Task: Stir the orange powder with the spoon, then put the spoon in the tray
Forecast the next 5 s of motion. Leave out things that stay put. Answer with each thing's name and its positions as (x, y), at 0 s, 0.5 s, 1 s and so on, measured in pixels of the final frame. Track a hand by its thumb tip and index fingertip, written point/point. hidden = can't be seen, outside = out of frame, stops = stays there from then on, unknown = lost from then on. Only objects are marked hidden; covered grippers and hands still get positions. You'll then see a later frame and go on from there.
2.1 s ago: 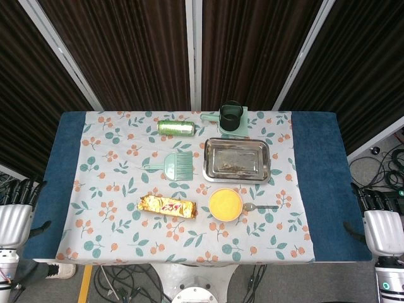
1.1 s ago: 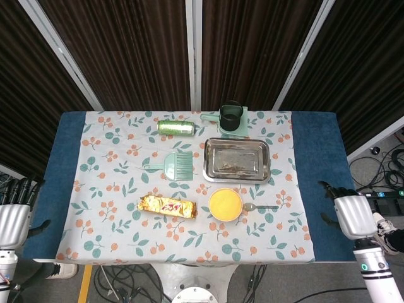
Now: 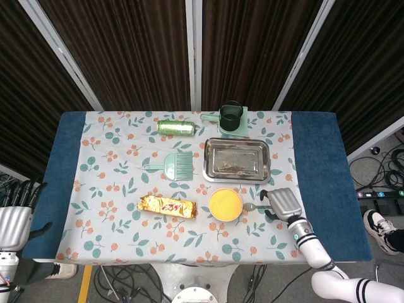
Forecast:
metal spoon: (259, 207) (259, 207) (259, 207) (259, 202) (247, 196) (231, 197) (230, 197) (230, 197) (230, 197) (230, 196) (234, 189)
left robot hand: (52, 223)/(46, 183) (52, 223)/(47, 184) (51, 224)/(45, 184) (50, 224)/(43, 185) (48, 225)/(41, 185) (45, 226)/(38, 185) (45, 226)/(37, 186) stops
right robot hand: (265, 211)/(261, 199) (265, 211)/(263, 203) (263, 209)/(261, 205) (262, 204)/(260, 200) (250, 197)/(247, 193) (235, 199)/(229, 190) (234, 200)/(227, 190) (233, 199)/(229, 193) (233, 199)/(229, 193) (234, 198)/(230, 193) (236, 189)/(231, 185)

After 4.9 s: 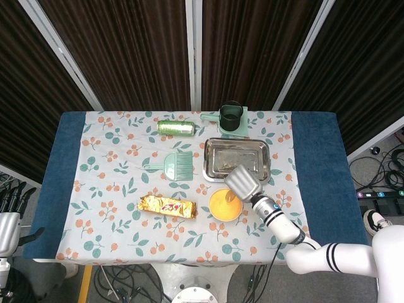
metal spoon: (235, 188) (230, 193) (226, 199) (230, 193) (229, 193) (227, 198) (232, 193) (228, 196) stops
right robot hand: (237, 189)/(232, 185) (232, 191)/(227, 187) (228, 199)/(223, 195) (233, 192)/(228, 188) (230, 192)/(225, 188) (229, 197)/(224, 193) (234, 193)/(230, 189) (229, 196)/(222, 193) stops

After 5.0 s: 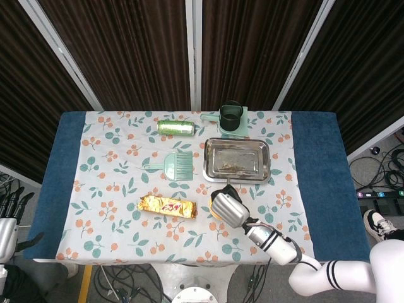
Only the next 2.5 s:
metal spoon: (227, 196) (233, 185) (242, 166) (239, 167) stops
right robot hand: (228, 196)/(221, 193) (234, 184)/(228, 180) (245, 167)/(241, 160) (244, 169)/(242, 157) (252, 171)/(250, 156) (326, 208)/(329, 170)

